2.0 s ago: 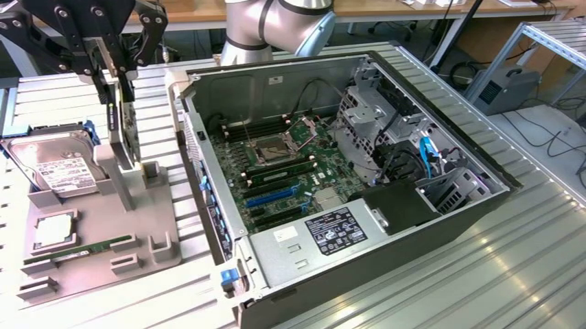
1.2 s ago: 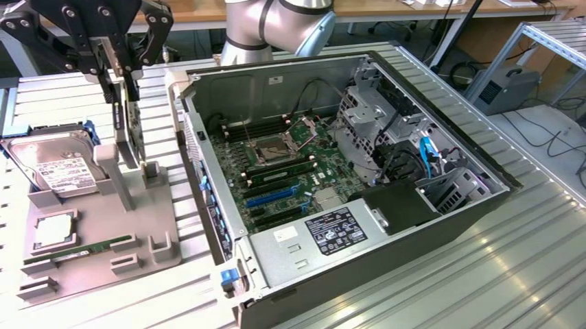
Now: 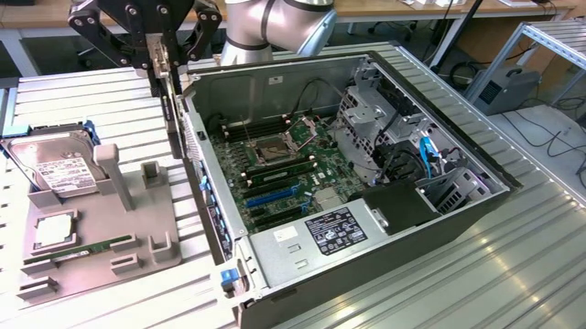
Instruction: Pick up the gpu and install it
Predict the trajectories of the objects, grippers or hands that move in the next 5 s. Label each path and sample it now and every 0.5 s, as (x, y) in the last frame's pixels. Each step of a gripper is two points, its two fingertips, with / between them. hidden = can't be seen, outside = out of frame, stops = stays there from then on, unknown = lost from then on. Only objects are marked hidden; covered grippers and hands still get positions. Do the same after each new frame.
graphics card: (171, 110) (183, 108) (187, 107) (190, 107) (195, 106) (198, 105) (201, 105) (205, 105) (207, 104) (210, 104) (213, 103)
gripper: (172, 90)/(156, 92) (187, 88)/(172, 90) (191, 88)/(175, 90) (194, 87)/(178, 89) (197, 87)/(181, 89) (199, 87)/(184, 88) (202, 86)/(187, 88) (205, 86)/(190, 88) (208, 86)/(193, 87) (210, 85)/(196, 87) (213, 85)/(198, 86)

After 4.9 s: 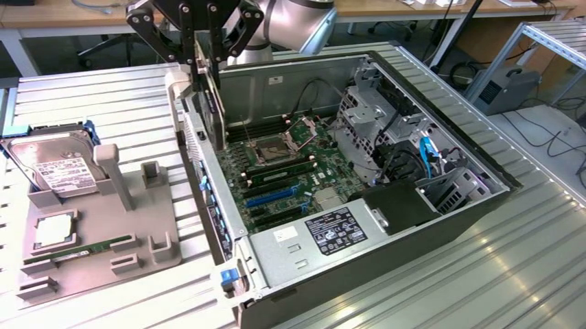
graphics card: (212, 103) (215, 103) (218, 102) (220, 101) (223, 101) (226, 100) (228, 100) (231, 100) (233, 99) stops
gripper: (213, 85)/(198, 87) (215, 85)/(201, 86) (218, 84)/(203, 86) (220, 84)/(206, 86) (223, 84)/(209, 85) (226, 83)/(211, 85) (228, 83)/(213, 85) (231, 83)/(216, 84) (233, 82)/(219, 84) (235, 82)/(221, 84) (238, 82)/(224, 83)

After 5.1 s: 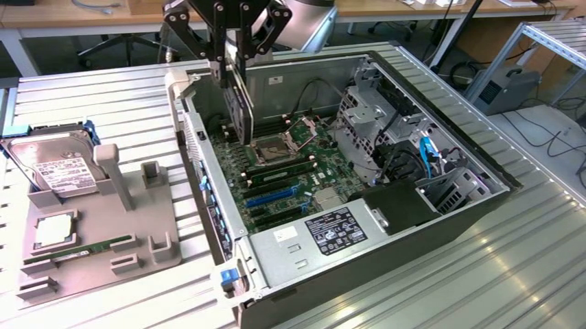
graphics card: (238, 99) (241, 98) (244, 98) (248, 97) (250, 97) (253, 96) (255, 95) (257, 95) (259, 95) stops
gripper: (238, 82)/(224, 83) (241, 81)/(227, 83) (243, 81)/(230, 83) (246, 81)/(232, 82) (248, 81)/(235, 82) (251, 80)/(237, 82) (253, 80)/(240, 81) (255, 80)/(242, 81) (257, 79)/(244, 81) stops

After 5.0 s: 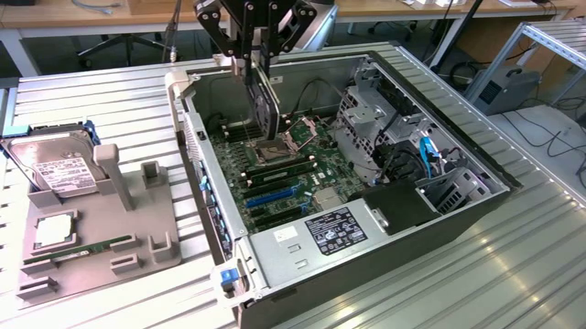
graphics card: (263, 94) (265, 94) (267, 94) (269, 93) (271, 93) (273, 92) (276, 92) (278, 92) (280, 92) stops
gripper: (261, 79)/(248, 80) (263, 79)/(250, 80) (265, 79)/(252, 80) (267, 78)/(254, 80) (269, 78)/(256, 79) (271, 78)/(258, 79) (273, 78)/(260, 79) (275, 77)/(262, 79) (277, 77)/(264, 79) stops

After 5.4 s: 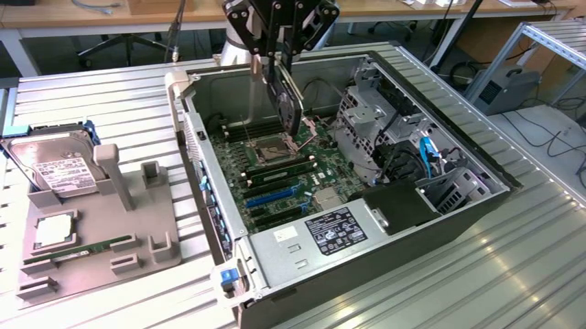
graphics card: (285, 91) (287, 91) (290, 90) (293, 90) (295, 90) (297, 89) (299, 89) (302, 89) (304, 89) (306, 89) (309, 88)
gripper: (282, 76)/(269, 78) (285, 76)/(272, 78) (287, 76)/(275, 77) (290, 76)/(277, 77) (292, 75)/(279, 77) (294, 75)/(282, 76) (296, 75)/(284, 76) (298, 74)/(286, 76) (301, 74)/(289, 75) (303, 74)/(291, 75) (305, 73)/(293, 75)

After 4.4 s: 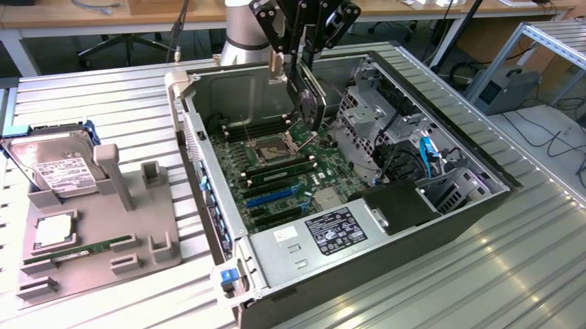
graphics card: (306, 89) (308, 88) (311, 88) (313, 88) (316, 88) (317, 89) (318, 89) (320, 90) (321, 90) stops
gripper: (303, 74)/(291, 75) (305, 73)/(293, 75) (307, 73)/(295, 74) (309, 73)/(297, 74) (312, 73)/(300, 74) (315, 73)/(303, 74) (316, 74)/(305, 75) (318, 75)/(307, 77) stops

